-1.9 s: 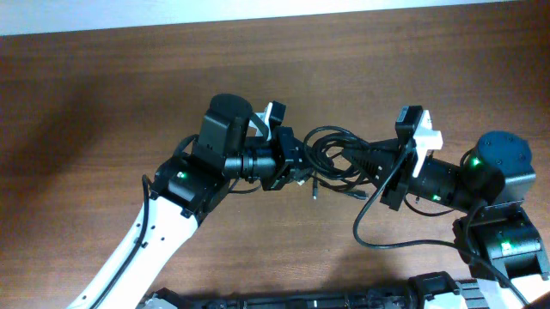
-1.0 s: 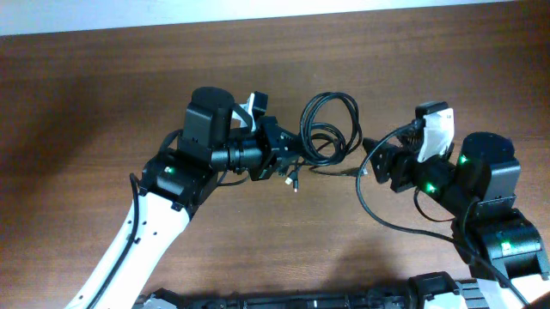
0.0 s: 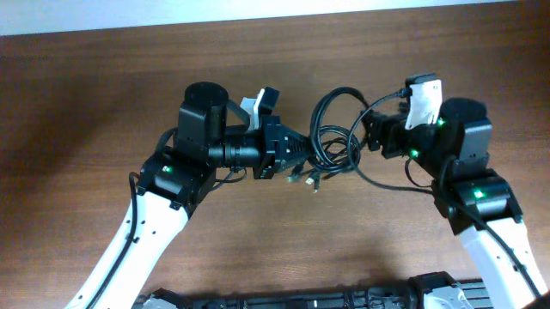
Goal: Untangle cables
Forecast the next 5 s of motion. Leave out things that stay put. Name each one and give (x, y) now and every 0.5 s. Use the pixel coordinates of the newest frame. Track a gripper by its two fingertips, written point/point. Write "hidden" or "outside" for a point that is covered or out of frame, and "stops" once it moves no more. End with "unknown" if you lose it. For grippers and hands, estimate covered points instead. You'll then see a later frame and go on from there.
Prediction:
black cable 1: (335, 136) (341, 133) (335, 125) (323, 114) (326, 109) (345, 120) (345, 122) (348, 132) (350, 137) (348, 136) (340, 132)
black cable 2: (333, 140) (337, 137) (332, 130) (320, 118) (324, 113) (343, 125) (342, 127) (346, 136) (349, 142) (346, 141) (338, 136)
black cable 3: (332, 153) (335, 152) (332, 144) (326, 133) (326, 127) (342, 136) (343, 140) (350, 151) (354, 158) (353, 157) (345, 151)
robot's left gripper: (319, 149)/(319, 149) (320, 149)/(320, 149) (313, 135)/(313, 135) (305, 125)/(305, 125) (317, 120)/(317, 120) (337, 132)/(337, 132) (333, 134)/(340, 125) (301, 138)/(322, 122) (299, 119)/(324, 134) (338, 129)/(351, 183) (338, 129)/(347, 175)
robot's right gripper: (365, 112)/(399, 106) (397, 108)/(440, 108) (352, 126)/(388, 128) (364, 112)/(381, 122) (365, 113)/(370, 129) (364, 119)/(366, 127) (364, 121)/(364, 121) (372, 129)/(372, 129) (372, 132)/(372, 132) (371, 130)/(371, 130) (362, 125)/(362, 125)

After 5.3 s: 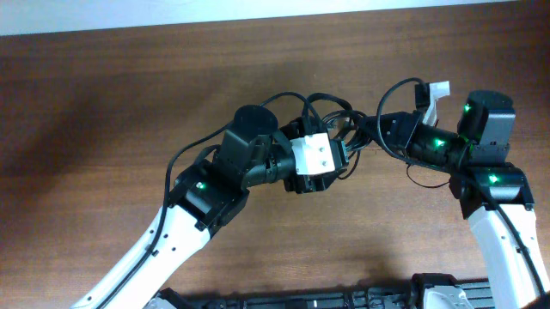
black cable 1: (335, 129) (336, 130) (337, 127) (337, 130) (340, 137) (348, 136) (342, 136) (345, 141) (345, 137) (333, 138) (320, 139)
black cable 2: (333, 133) (334, 134) (335, 132) (334, 136) (336, 144) (344, 142) (337, 143) (340, 148) (340, 145) (329, 147) (318, 149)
black cable 3: (340, 148) (342, 150) (344, 150) (344, 152) (348, 156) (353, 153) (349, 148) (352, 153) (353, 151) (338, 154) (323, 158)
robot's left gripper: (335, 130)/(344, 170) (337, 135)/(343, 160) (341, 147)/(342, 148) (344, 137)/(344, 137) (337, 124)/(337, 124) (347, 114)/(347, 114) (337, 118)/(337, 118) (346, 119)/(346, 119) (353, 113)/(353, 113) (331, 97)/(331, 97) (320, 112)/(320, 112)

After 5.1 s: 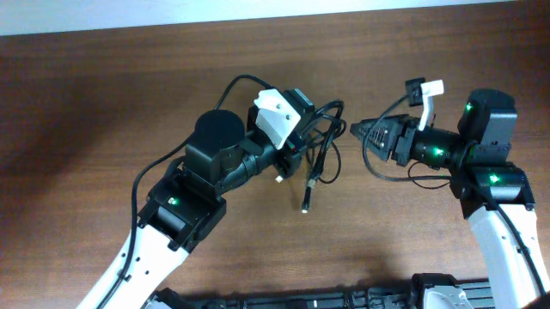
black cable 1: (318, 139) (338, 167) (341, 169) (341, 169) (339, 167) (339, 163) (339, 160) (331, 154) (319, 147) (317, 144) (338, 154)
black cable 2: (316, 149) (334, 176) (337, 178) (336, 177) (333, 173) (334, 170) (334, 167) (326, 161) (316, 153) (313, 149) (331, 163)
black cable 3: (320, 159) (329, 180) (331, 182) (333, 184) (335, 184) (333, 184) (331, 184) (321, 181) (310, 178) (302, 175) (314, 184)
robot's left gripper: (320, 117)/(320, 117) (339, 151)/(339, 151) (339, 154)/(339, 154) (337, 143)/(338, 144) (305, 127)/(339, 160) (310, 141)/(334, 165) (320, 157)/(320, 157) (308, 148)/(309, 148) (307, 152)/(307, 152) (291, 135)/(292, 135) (323, 161)/(323, 161)
robot's right gripper: (351, 130)/(359, 125) (348, 142)/(354, 127) (348, 149)/(351, 131) (349, 147)/(349, 146) (349, 147)/(349, 147) (350, 143)/(350, 143) (349, 143)/(349, 142) (352, 140)/(353, 139) (363, 136)/(367, 134) (350, 144)/(364, 133) (353, 138)/(375, 130)

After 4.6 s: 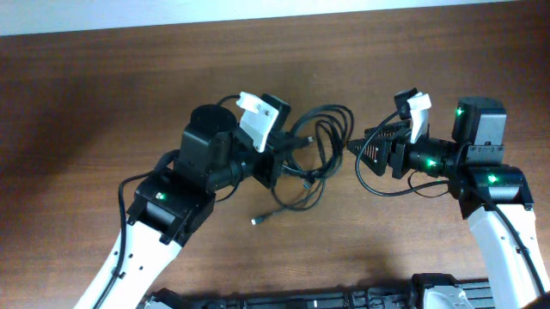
black cable 1: (319, 144) (342, 156) (352, 158) (343, 145) (331, 137) (335, 180) (334, 195) (334, 197) (334, 197) (334, 196) (334, 189)
black cable 2: (315, 149) (334, 167) (342, 173) (322, 162) (300, 156) (303, 185) (307, 196) (308, 197) (308, 197) (308, 197) (307, 193)
black cable 3: (302, 175) (317, 186) (323, 193) (310, 189) (301, 184) (354, 201) (366, 206) stops
robot's left gripper: (298, 140)/(298, 141) (324, 163)/(324, 163) (338, 177)/(338, 177) (306, 151)/(306, 151) (275, 107)/(284, 111) (246, 101)/(297, 120) (223, 113)/(274, 127) (196, 124)/(248, 133) (203, 122)/(251, 139) (202, 123)/(249, 143) (202, 124)/(249, 144)
robot's right gripper: (349, 144)/(365, 133) (357, 135)/(381, 129) (370, 121)/(399, 117) (395, 137)/(432, 141) (385, 137)/(426, 138) (387, 140)/(430, 140) (381, 150)/(421, 151) (355, 178)/(386, 174) (346, 188)/(378, 178) (341, 188)/(371, 181) (326, 184)/(349, 172)

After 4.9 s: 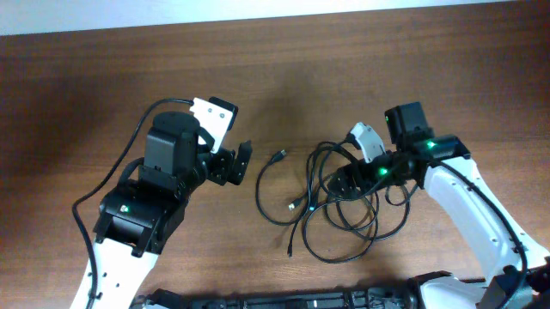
black cable 1: (334, 192) (332, 176) (329, 159) (331, 99) (408, 116) (441, 107) (473, 98) (540, 129) (547, 176) (546, 174) (541, 172)
black cable 2: (308, 195) (307, 184) (306, 173) (312, 142) (300, 140) stops
black cable 3: (367, 206) (366, 203) (364, 200) (363, 191) stops
robot's right gripper: (329, 186)/(357, 174) (334, 181)/(335, 181) (325, 129)/(326, 129) (338, 73)/(338, 73) (419, 73)/(419, 73) outside outside outside outside outside outside

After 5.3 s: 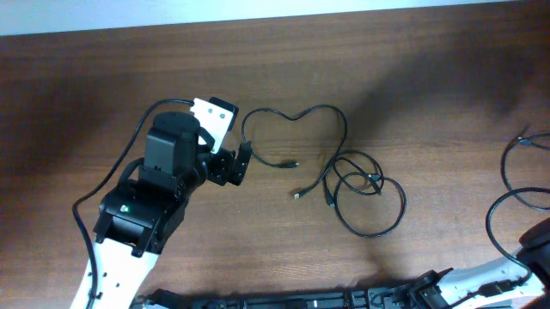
black cable 2: (300, 142) (300, 142) (300, 142) (300, 142) (300, 142) (300, 142) (300, 142) (300, 142) (298, 142) (290, 142) (284, 142)
robot's right gripper: outside outside outside (439, 109)/(475, 122) (373, 132)/(408, 125) (346, 140)/(379, 131) (323, 145)/(356, 145) (317, 143)/(348, 146) (316, 144)/(345, 148) (326, 142)/(327, 143) (320, 139)/(320, 139)

